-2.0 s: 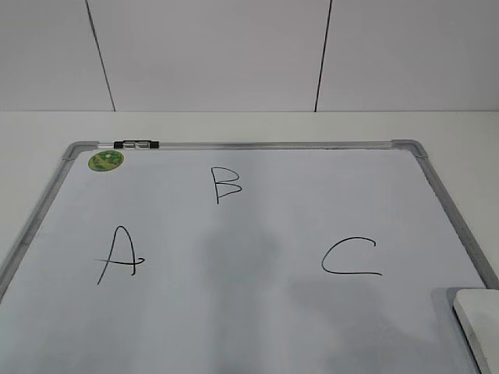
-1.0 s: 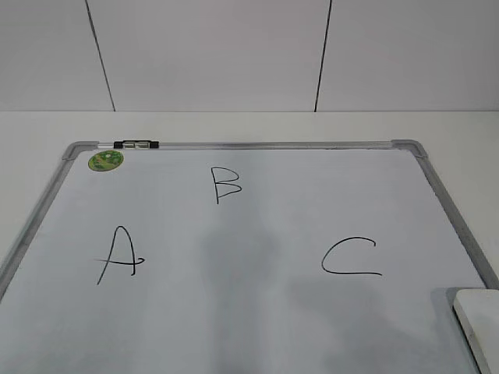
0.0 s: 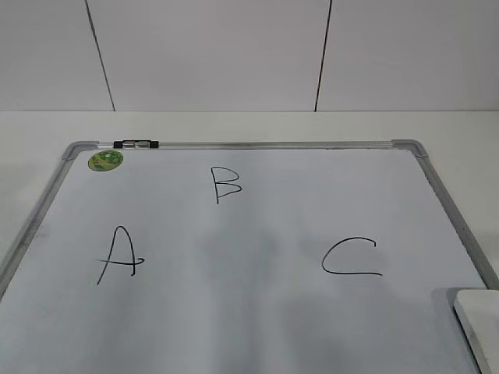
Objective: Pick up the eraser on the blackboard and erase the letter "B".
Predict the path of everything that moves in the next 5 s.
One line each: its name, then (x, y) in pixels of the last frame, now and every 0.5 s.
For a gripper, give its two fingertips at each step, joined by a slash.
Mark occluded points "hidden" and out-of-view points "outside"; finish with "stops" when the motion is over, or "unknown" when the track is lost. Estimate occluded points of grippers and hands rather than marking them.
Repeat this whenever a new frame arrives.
robot's left gripper: outside outside (16, 199)/(33, 199) (26, 214)/(43, 215) (32, 216)/(48, 217) (43, 217)/(45, 217) stops
robot's right gripper: outside outside outside outside outside outside outside outside (482, 348)/outside (476, 356)/outside (479, 358)/outside

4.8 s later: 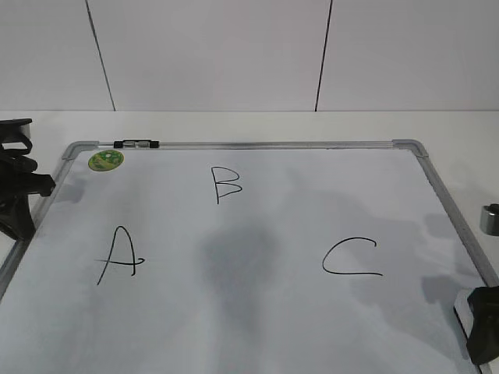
white board eraser: (496, 337) (497, 337) (497, 328) (497, 318) (493, 290) (451, 207) (328, 152) (283, 160) (267, 168) (231, 184) (191, 201)
robot's right gripper: (476, 358)/outside (480, 358)/outside (481, 361)/outside (483, 361)/outside (482, 315)/outside (440, 203)/(488, 207) (308, 147)/(347, 145) (257, 156)/(291, 153) (244, 166)/(276, 163) (213, 185)/(245, 176) (161, 213)/(195, 199)

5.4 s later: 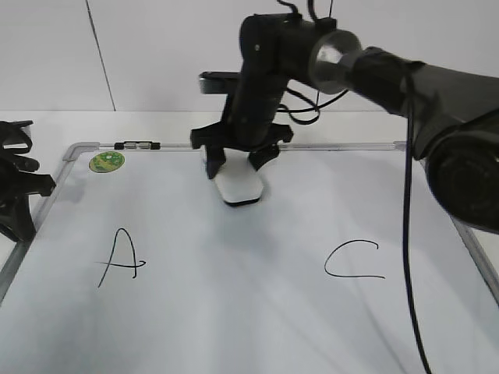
white board eraser: (232, 173) (242, 172) (234, 169) (239, 153) (244, 137) (339, 159) (431, 188) (456, 205) (442, 211) (438, 214) (438, 214)
robot's right gripper: (206, 182)/(239, 177) (233, 171)/(264, 168) (184, 198)/(217, 186) (177, 181)/(213, 171) (191, 130)/(229, 124) (306, 138)/(346, 136) (406, 201)/(452, 203) (426, 204)/(469, 203) (410, 209)/(450, 210) stops

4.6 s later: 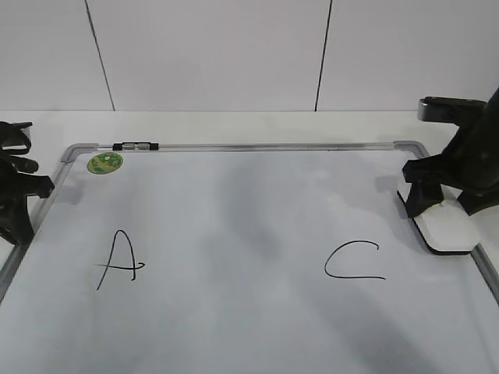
robot's left gripper: (42, 226)/(44, 226) (42, 226)/(44, 226) (42, 226)/(44, 226) (42, 226)/(44, 226) (42, 226)/(44, 226) (42, 226)/(44, 226) (35, 226)/(48, 226) (22, 202)/(50, 202) outside/(8, 171) outside outside
robot's right gripper: (411, 210)/(450, 211) (411, 210)/(450, 211) (412, 211)/(451, 211) (416, 212)/(455, 211) (415, 212)/(455, 212) (414, 201)/(463, 201) (425, 148)/(471, 147) (426, 140)/(472, 140) (475, 129)/outside outside outside

